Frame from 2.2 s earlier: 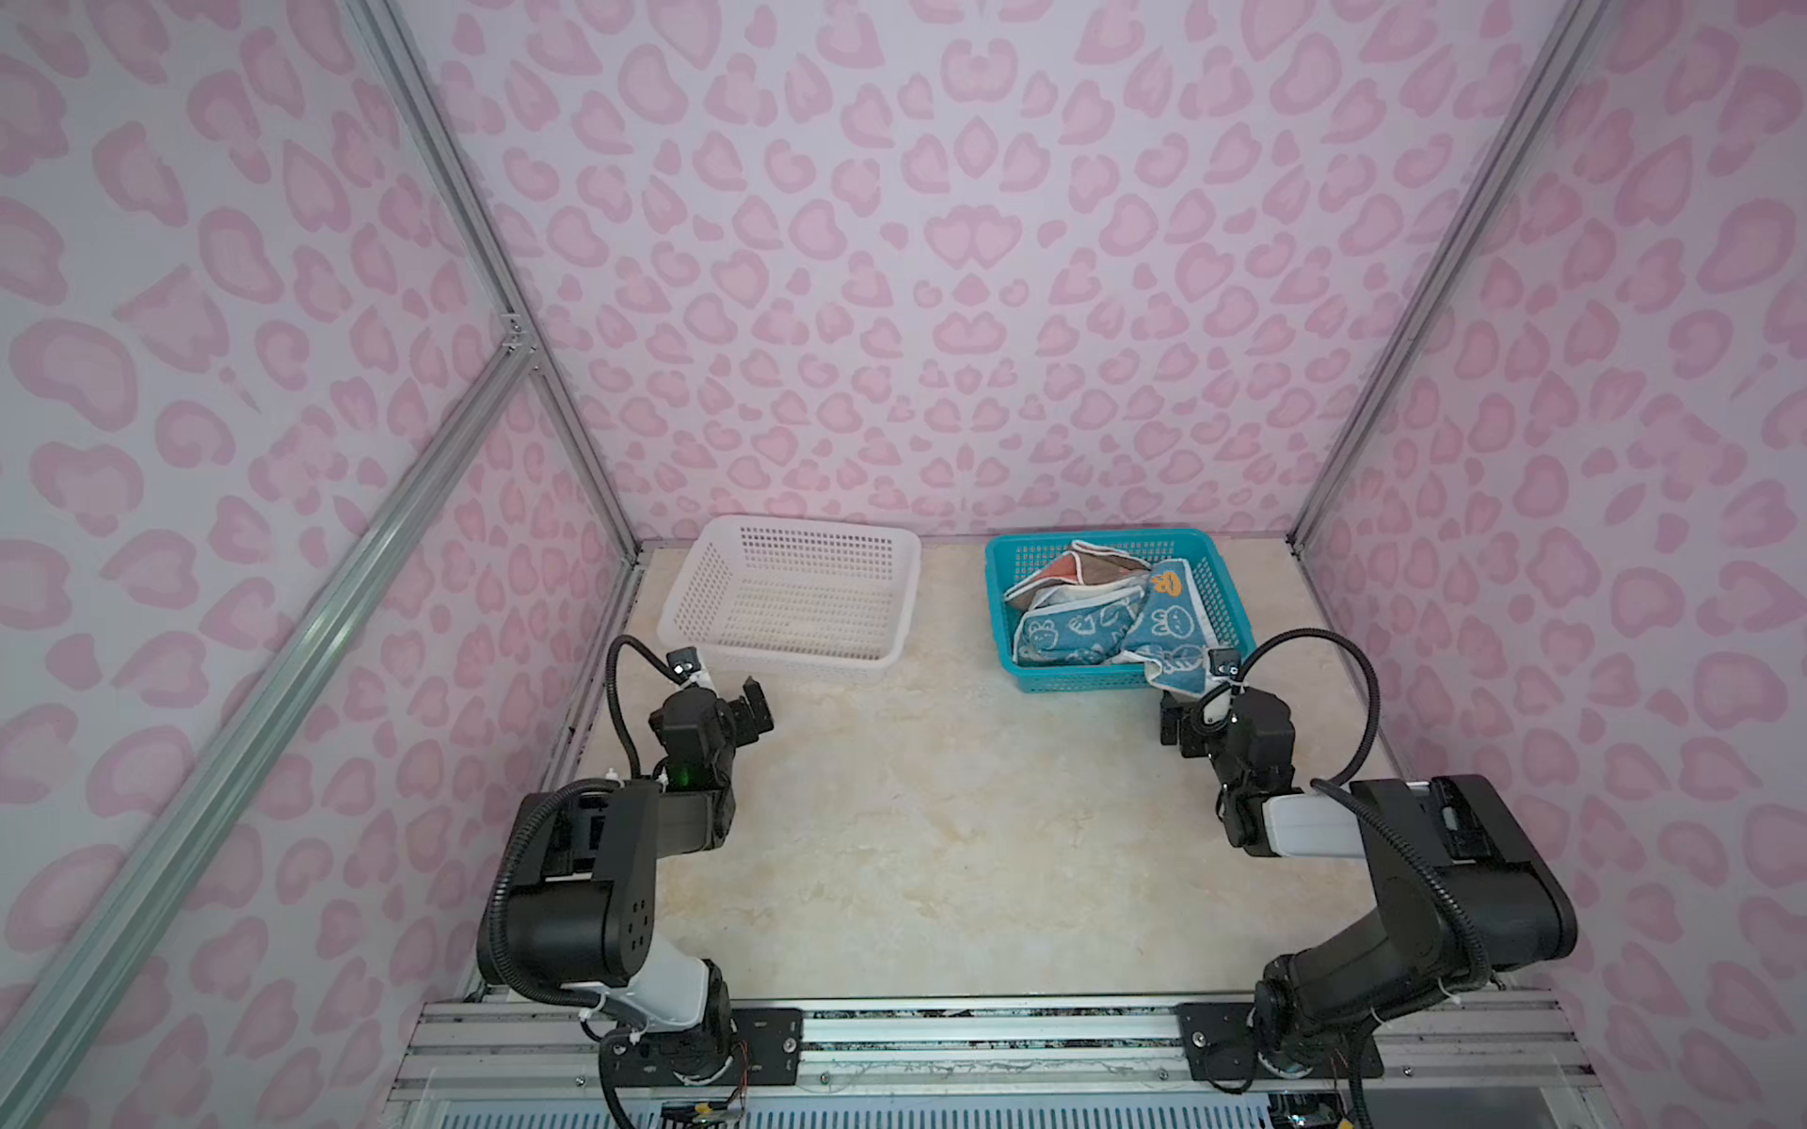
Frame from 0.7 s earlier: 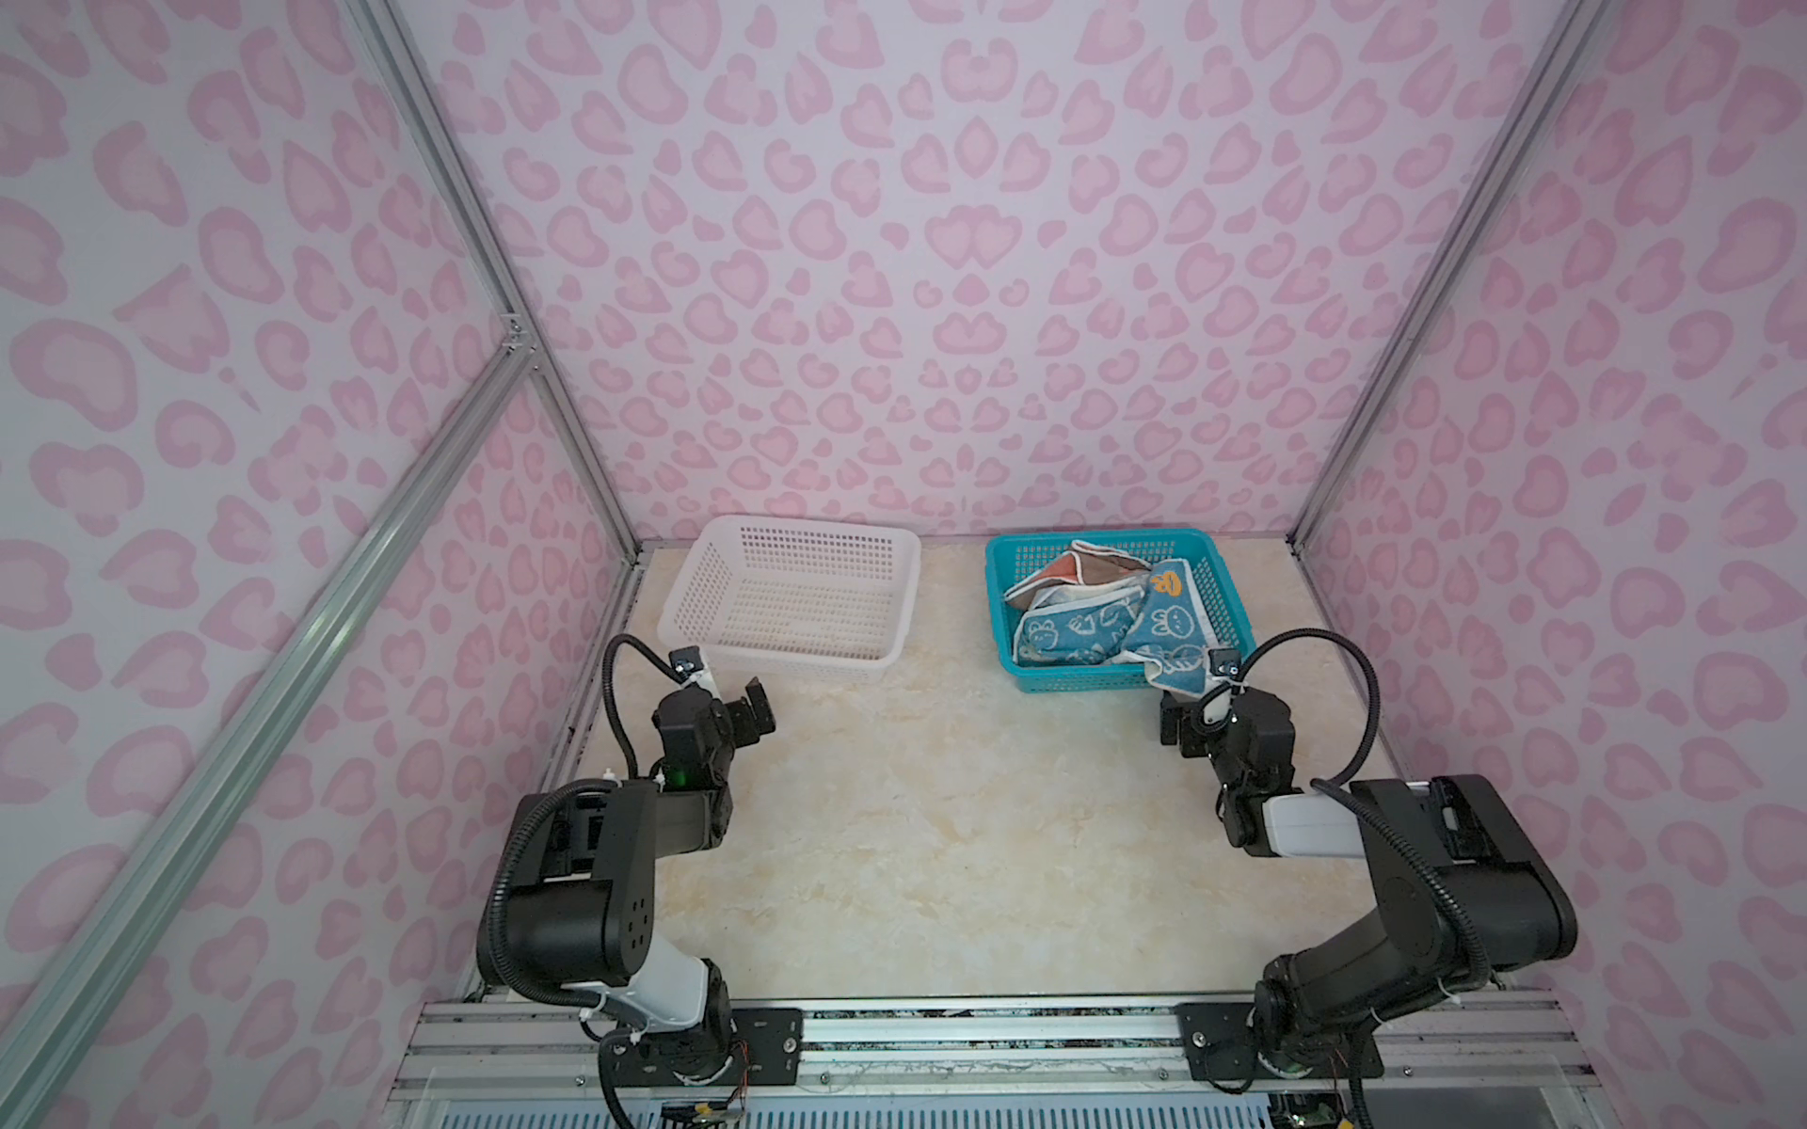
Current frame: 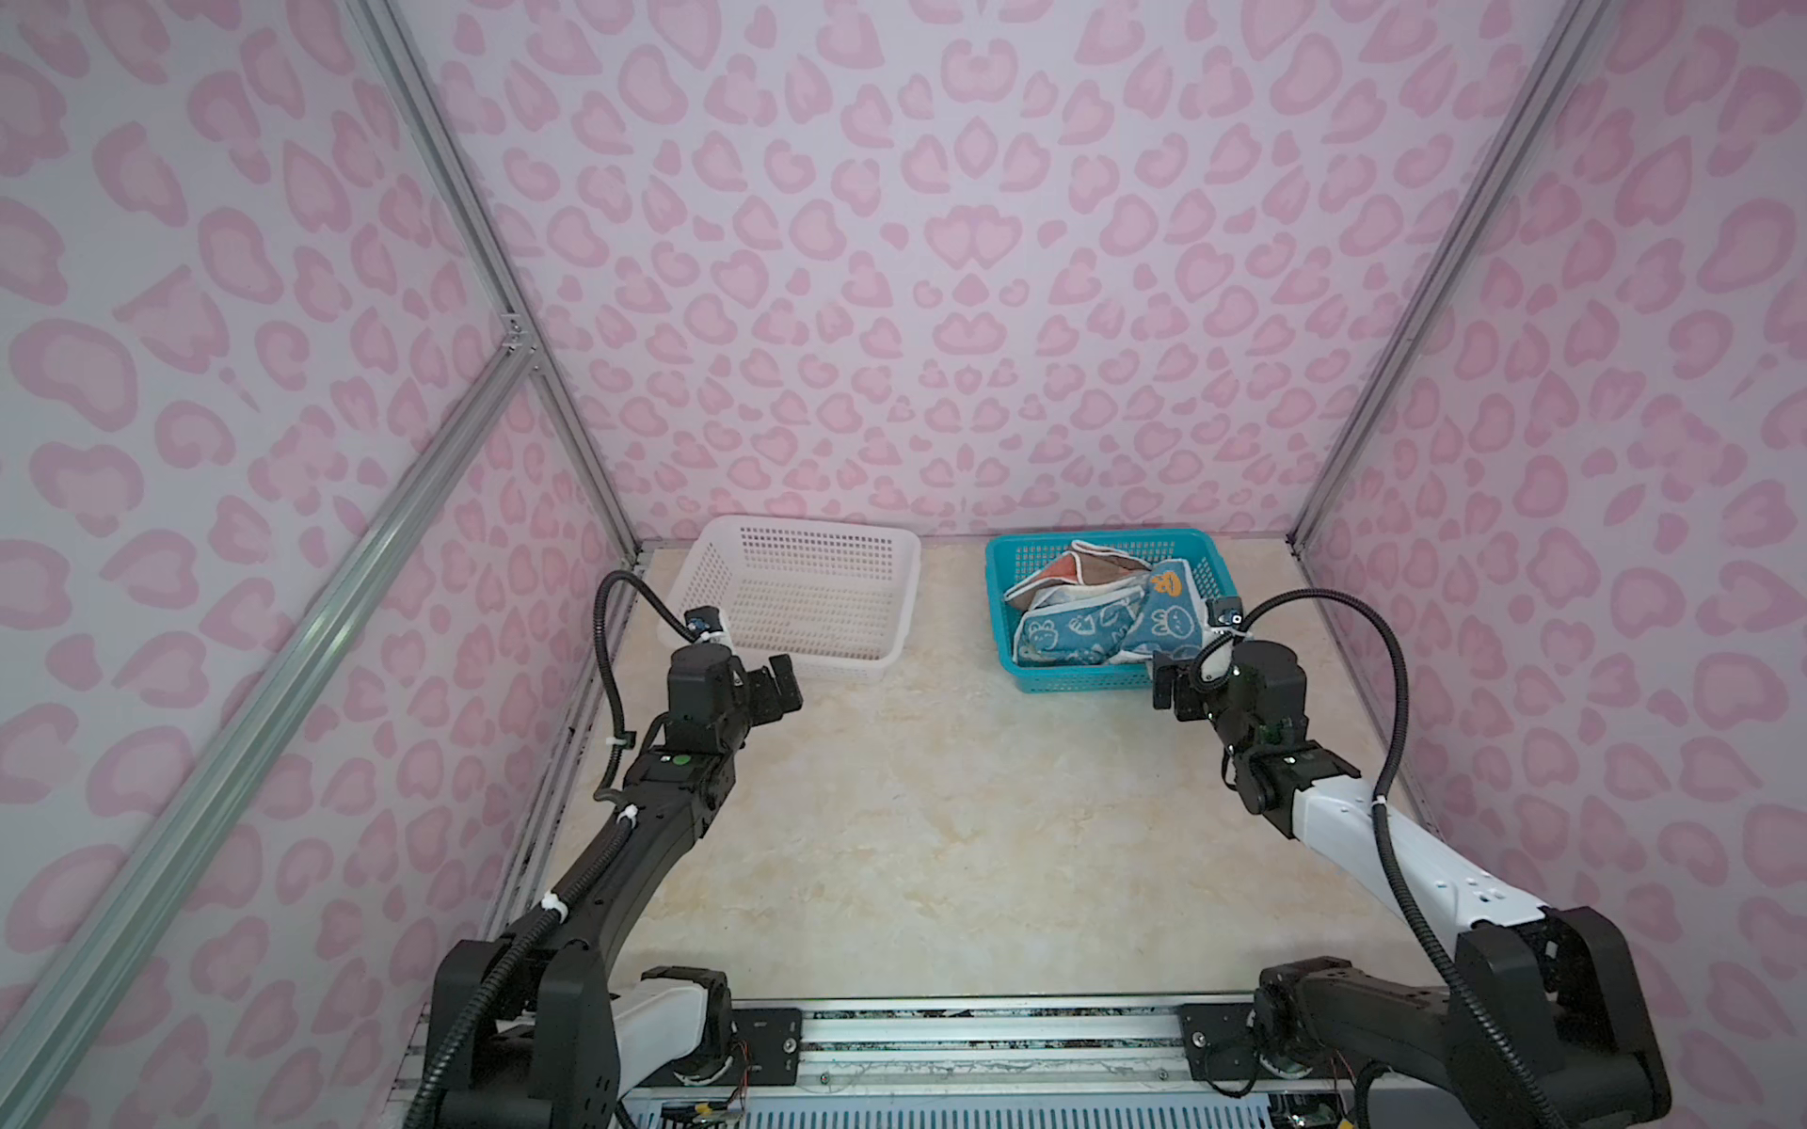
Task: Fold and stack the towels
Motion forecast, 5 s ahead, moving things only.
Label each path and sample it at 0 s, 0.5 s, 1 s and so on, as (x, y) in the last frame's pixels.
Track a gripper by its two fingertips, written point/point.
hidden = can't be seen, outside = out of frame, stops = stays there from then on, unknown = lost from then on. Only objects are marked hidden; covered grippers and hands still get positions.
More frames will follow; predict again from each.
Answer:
blue and cream rabbit towel: (1126, 624) (1126, 624) (1126, 624) (1104, 621) (1028, 627) (925, 746) stops
teal basket of towels: (1118, 607) (1118, 607) (1118, 607) (1118, 607) (1118, 607) (1118, 604) (1118, 604) (1120, 604) (1158, 595) (1206, 581) (1206, 581)
robot's left gripper: (723, 676)/(790, 660) (821, 697)/(886, 695) (842, 697)/(907, 699) (835, 690)/(901, 692) (808, 687)/(877, 687) (791, 690)/(861, 690) (796, 700)/(867, 700) (805, 702)/(875, 704) (804, 702)/(875, 705) (827, 698)/(896, 706) (891, 716)/(955, 746)
robot's right gripper: (1157, 654)/(1229, 647) (1123, 649)/(1188, 639) (1150, 646)/(1152, 646) (1143, 566)/(1144, 565) (1013, 579)/(1014, 578) (922, 659)/(922, 659) (946, 654)/(996, 624) (963, 615)/(1015, 595) (1025, 635)/(1077, 622) (1090, 610)/(1143, 603) (1069, 623)/(1124, 609)

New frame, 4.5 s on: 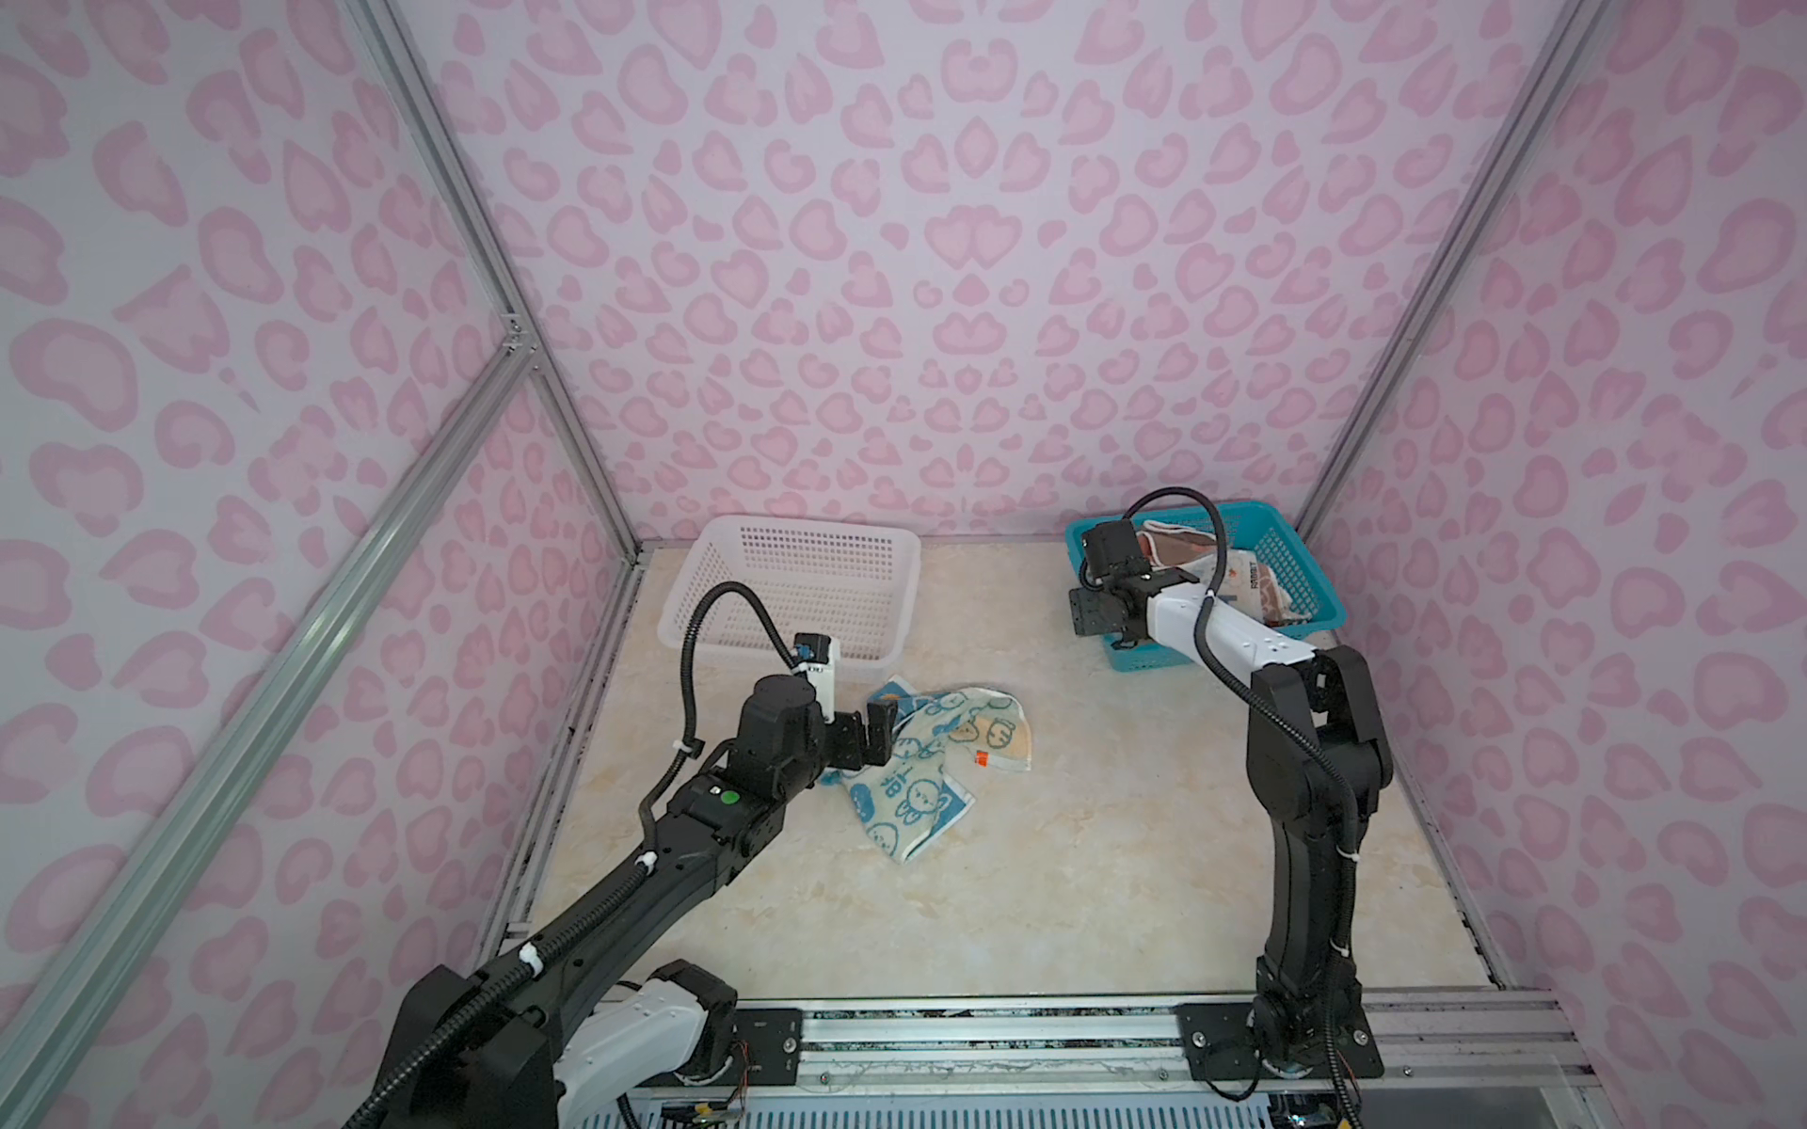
blue and cream rabbit towel: (923, 759) (923, 759) (923, 759) (923, 759) (936, 750) (954, 739) (954, 742) stops
robot's left gripper: (827, 698)/(896, 706) (891, 716)/(955, 746) (951, 690)/(1005, 740) (984, 682)/(1011, 713) (1000, 680)/(1002, 681) (995, 637)/(996, 638) (976, 644)/(979, 645) (957, 656)/(959, 657) (931, 671)/(932, 672) (898, 664)/(955, 697) (975, 673)/(1015, 720)
robot's right gripper: (1090, 610)/(1143, 603) (1069, 623)/(1124, 609) (1115, 669)/(1177, 660) (1119, 702)/(1186, 691) (1104, 710)/(1169, 700) (1070, 713)/(1119, 702) (1012, 734)/(1045, 711) (989, 693)/(992, 691) (992, 682)/(994, 681) (1008, 693)/(1009, 692) (1002, 701)/(1003, 700)

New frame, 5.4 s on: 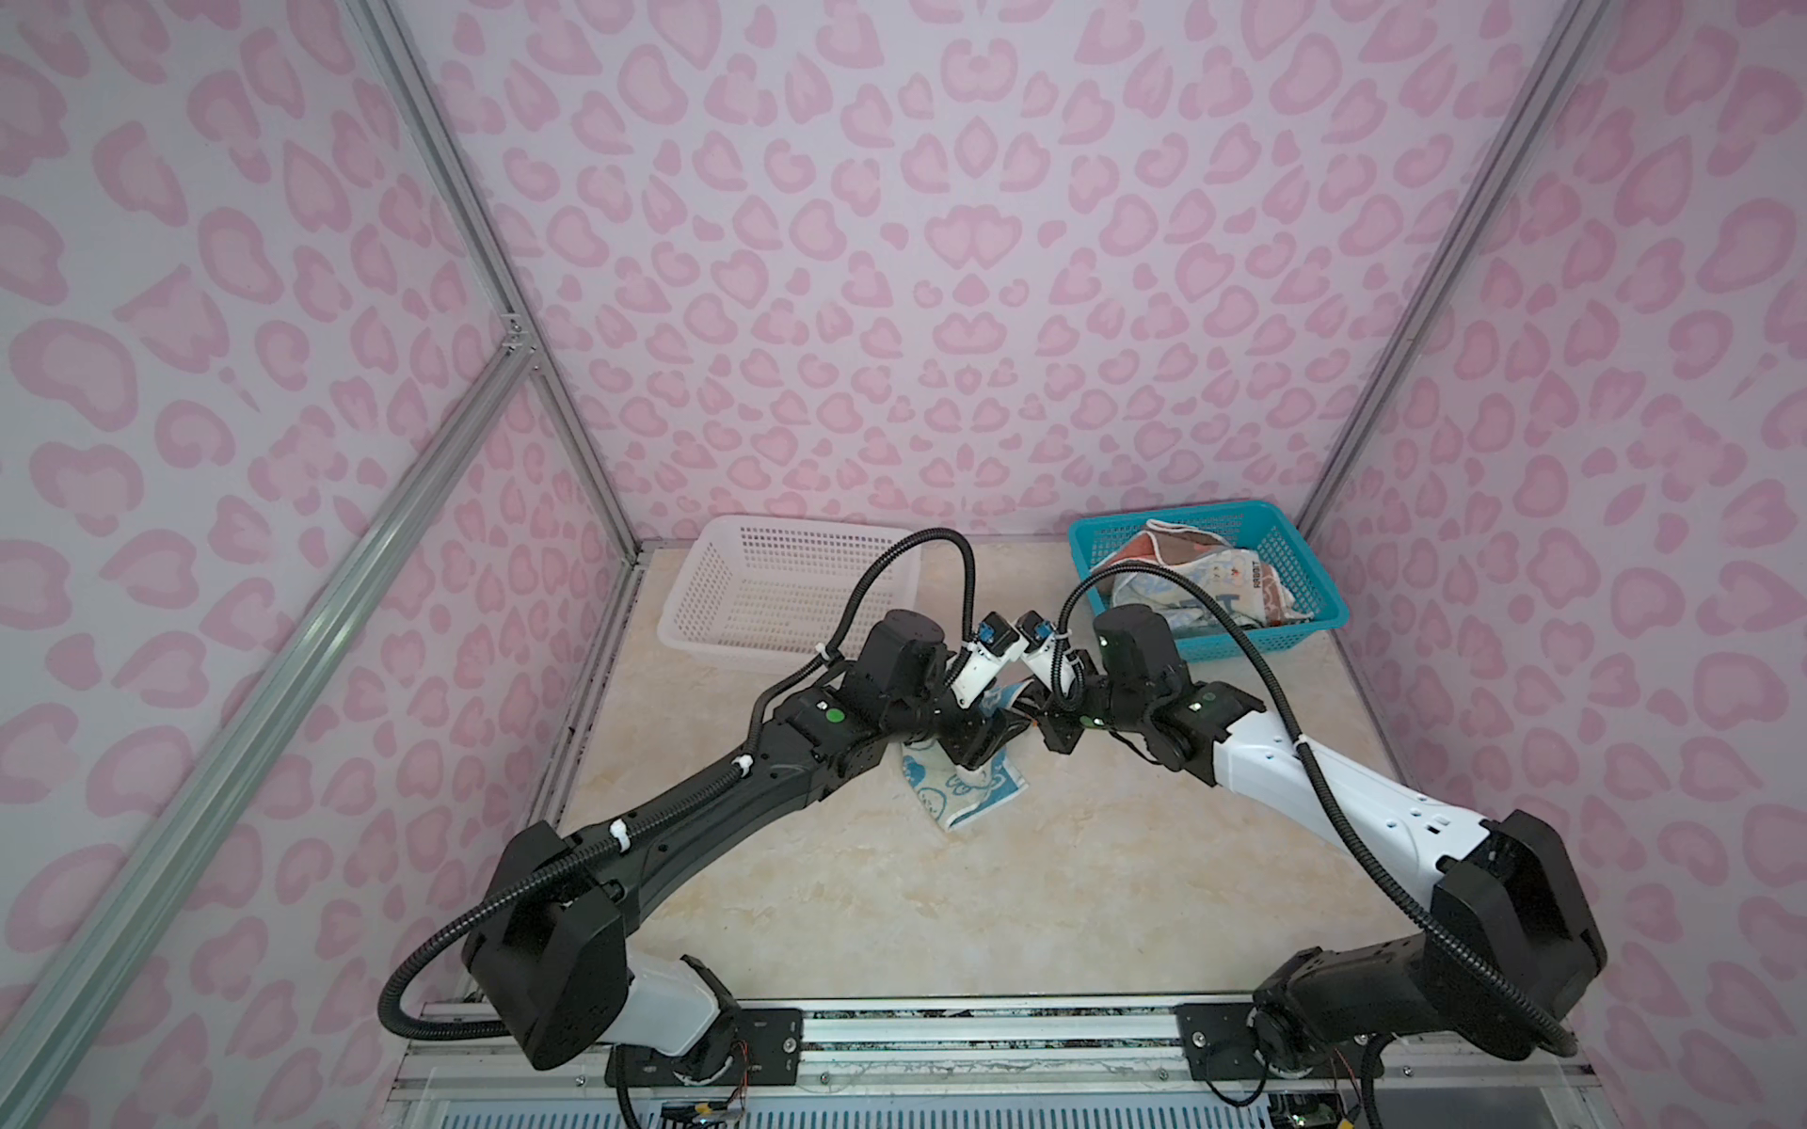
blue and cream rabbit towel: (957, 756) (960, 756) (960, 753) (959, 745) (957, 739) (960, 721) (1001, 634) (1029, 609) (1025, 644) (1027, 636) (1014, 672)
robot's left gripper: (998, 687)/(1029, 726) (1012, 695)/(1014, 697) (985, 678)/(986, 679) (942, 667)/(943, 668) (921, 662)/(922, 663) (914, 658)/(916, 659) (928, 567)/(930, 568) (928, 518)/(930, 519) (919, 518)/(921, 518) (907, 544)/(910, 545) (899, 560)/(902, 561)
robot's right gripper: (1002, 697)/(1002, 696) (1007, 700)/(1007, 699) (994, 718)/(1009, 696) (985, 714)/(999, 697) (991, 717)/(1001, 709) (1012, 685)/(1012, 685) (1114, 542)/(1115, 542) (1187, 512)/(1190, 510) (1189, 522)/(1190, 521) (1191, 555)/(1193, 553) (1181, 558)/(1182, 557)

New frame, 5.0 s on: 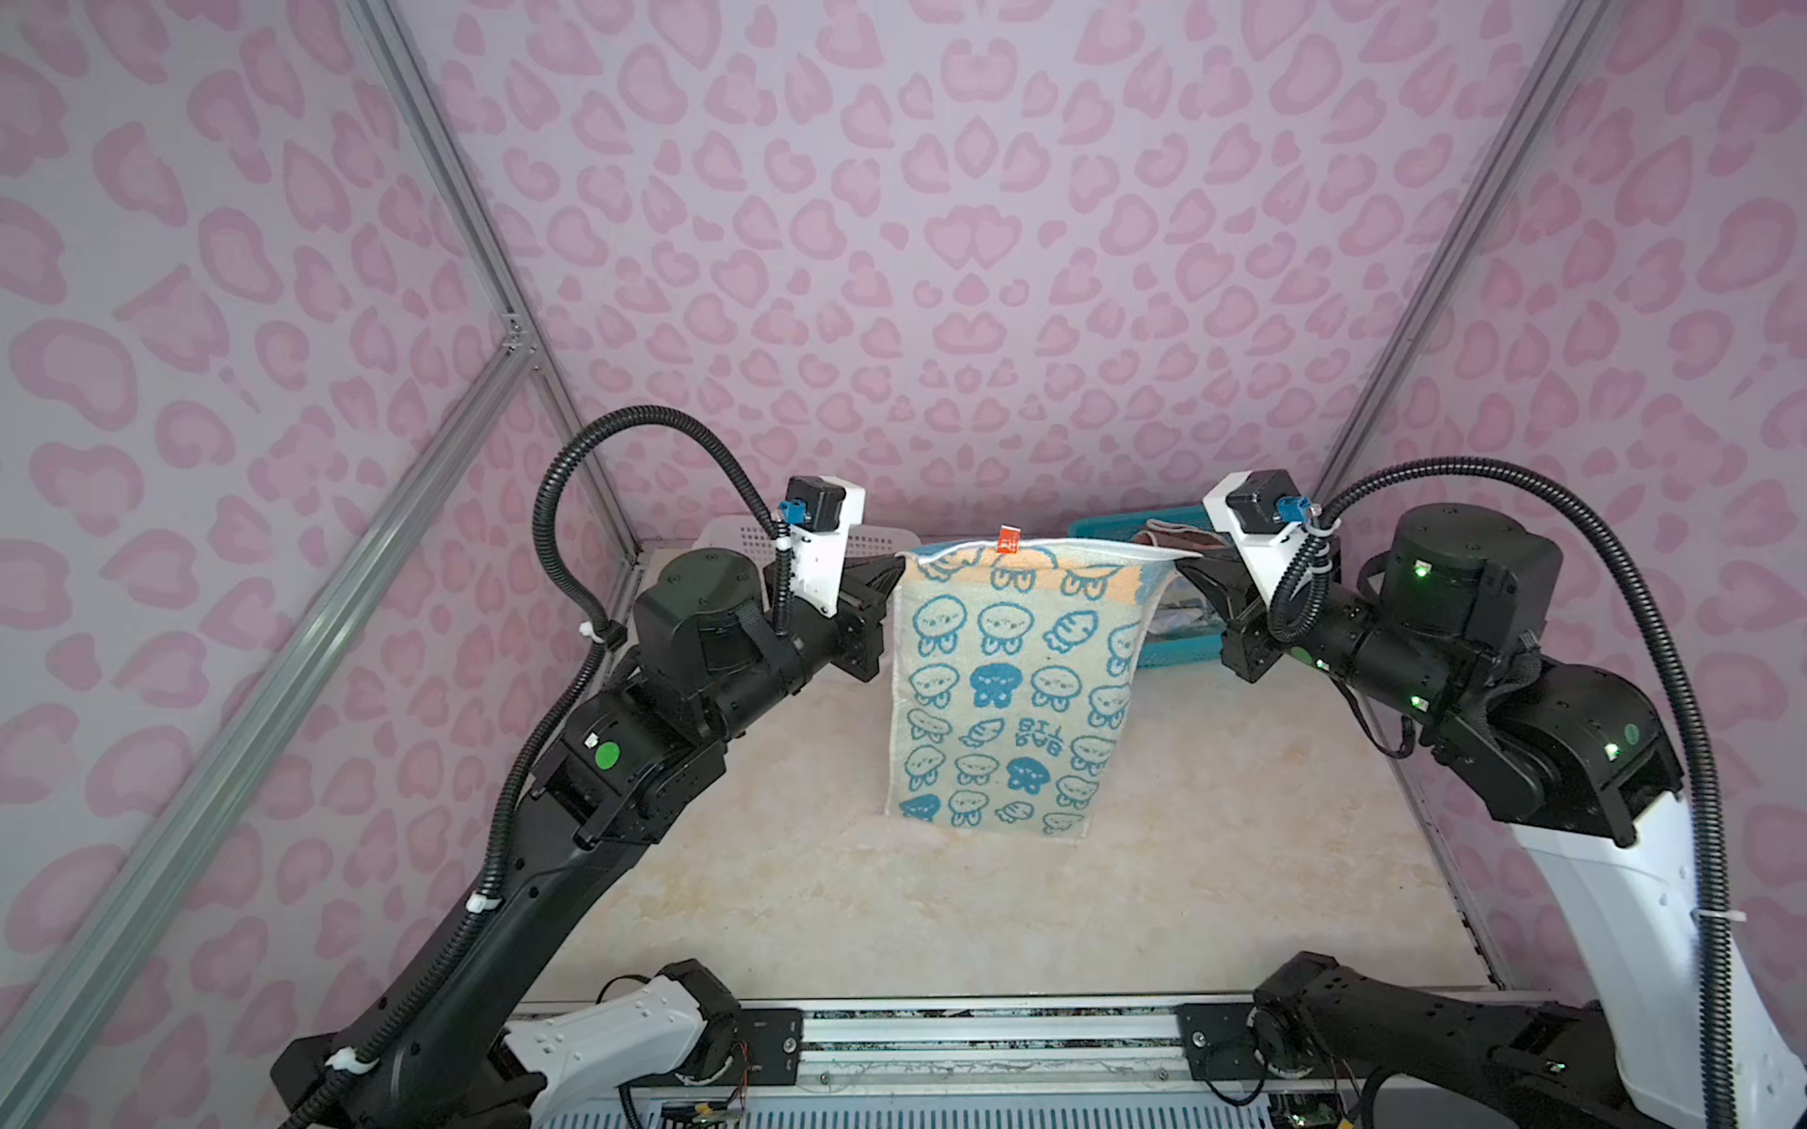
blue and cream rabbit towel: (1014, 675) (1025, 652) (1026, 671) (1027, 690) (1022, 713) (1011, 720) (1011, 734) (1011, 754) (1011, 771) stops
robot's left gripper: (901, 559)/(902, 560) (917, 543)/(919, 544) (901, 572)/(903, 573) (912, 559)/(915, 560) (932, 578)/(934, 579) (935, 590)/(936, 591) (920, 631)/(922, 632) (925, 671)/(926, 671) (924, 722)/(925, 723) (919, 758)/(921, 758) (921, 783)/(938, 791)
robot's right gripper: (1179, 557)/(1181, 555) (1169, 538)/(1170, 538) (1188, 574)/(1189, 574) (1168, 554)/(1168, 553) (1118, 574)/(1119, 573) (1095, 609)/(1096, 609) (1096, 647)/(1097, 646) (1100, 694)/(1101, 693) (1091, 760)/(1092, 759) (1064, 778)/(1067, 776) (1078, 824)/(1099, 808)

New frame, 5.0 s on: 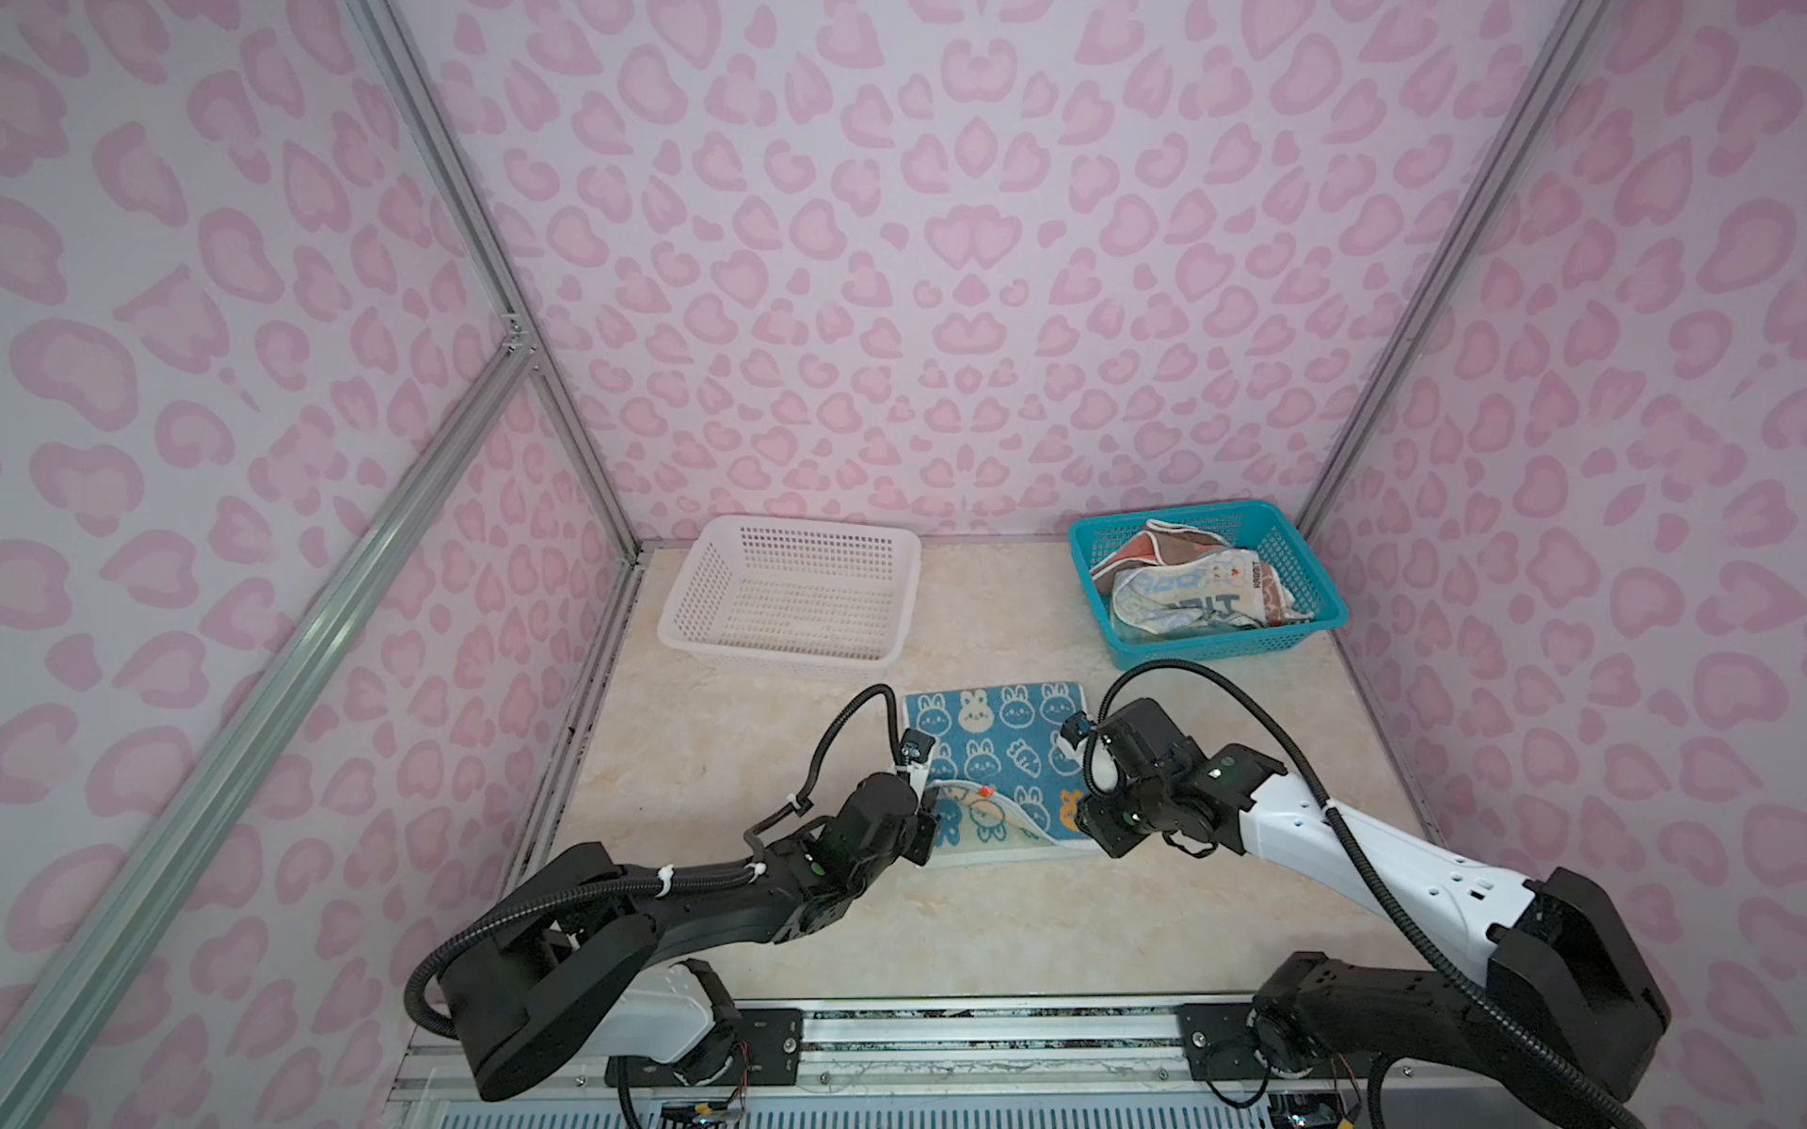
blue and cream rabbit towel: (1002, 771) (1000, 771) (1009, 774) (1037, 793) (1050, 802) (1050, 802) (1050, 802) (1051, 802) (1050, 804) (1033, 770) (1019, 738)
robot's left gripper: (921, 783)/(938, 791) (865, 753)/(912, 769) (864, 732)/(935, 749) (901, 704)/(964, 720) (949, 692)/(995, 704) (944, 711)/(981, 719) (952, 709)/(980, 714) (968, 713)/(974, 714) (959, 724)/(961, 724) (943, 674)/(945, 675) (931, 673)/(933, 674)
robot's right gripper: (1078, 824)/(1099, 808) (1048, 782)/(1073, 769) (1053, 812)/(1076, 806) (1095, 847)/(1122, 844) (1118, 763)/(1150, 764) (1124, 732)/(1154, 735) (1122, 715)/(1147, 719) (1128, 725)/(1133, 726) (1127, 723)/(1127, 723) (1115, 676)/(1116, 676) (1109, 674)/(1110, 674)

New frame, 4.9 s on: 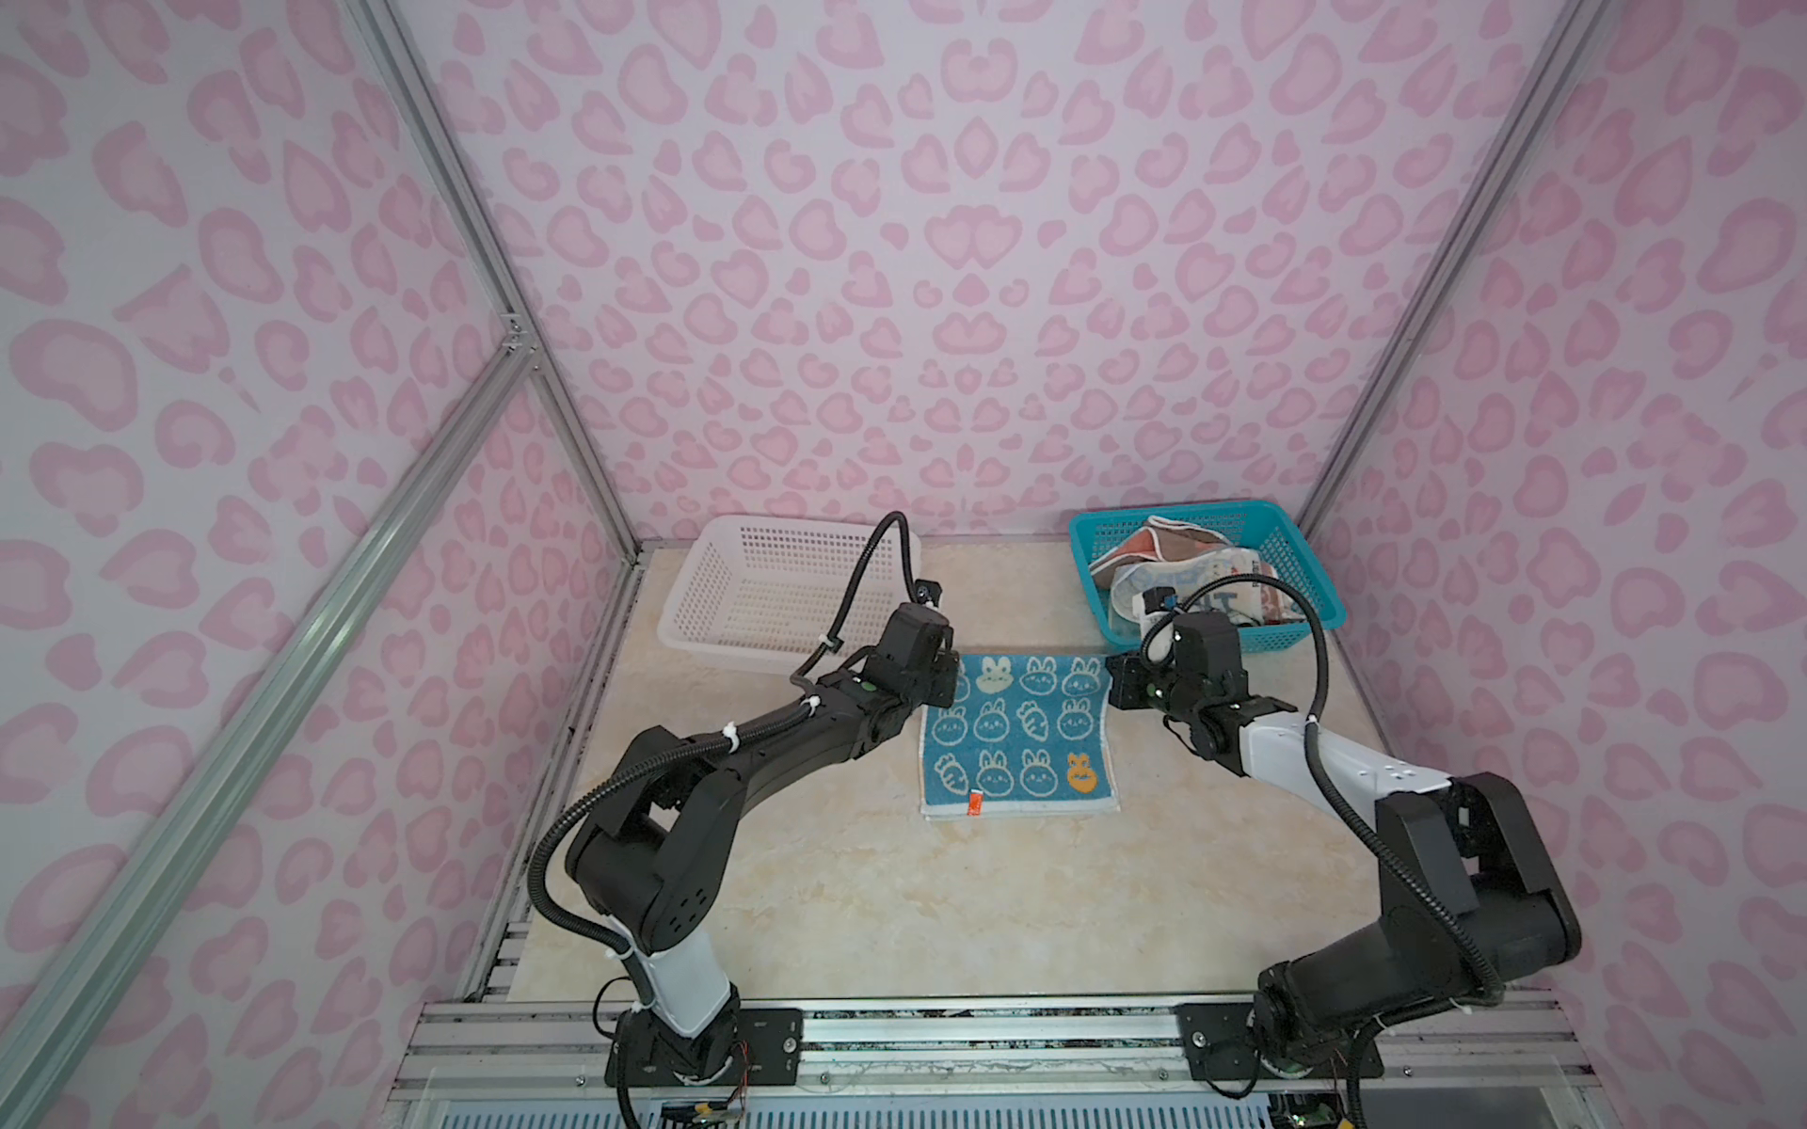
blue and cream rabbit towel: (1019, 734) (1019, 755) (1019, 770) (1016, 771) (1016, 771) (1018, 771) (1024, 760) (1002, 714) (932, 638) (872, 610) (830, 624)
robot's left gripper: (933, 658)/(935, 658) (941, 708)/(943, 709) (924, 758)/(942, 762) (903, 767)/(951, 779) (893, 770)/(958, 772) (925, 793)/(963, 791) (961, 792)/(962, 792) (958, 685)/(962, 685) (888, 592)/(892, 592) (808, 583)/(812, 583) (775, 599)/(778, 600)
robot's right gripper: (1109, 662)/(1109, 662) (1119, 715)/(1120, 714) (1111, 793)/(1127, 794) (1086, 770)/(1114, 767) (1059, 789)/(1082, 788) (1065, 786)/(1084, 786) (1065, 784)/(1084, 784) (1066, 754)/(1095, 750) (1063, 773)/(1093, 767) (1051, 772)/(1080, 766) (1041, 766)/(1069, 758)

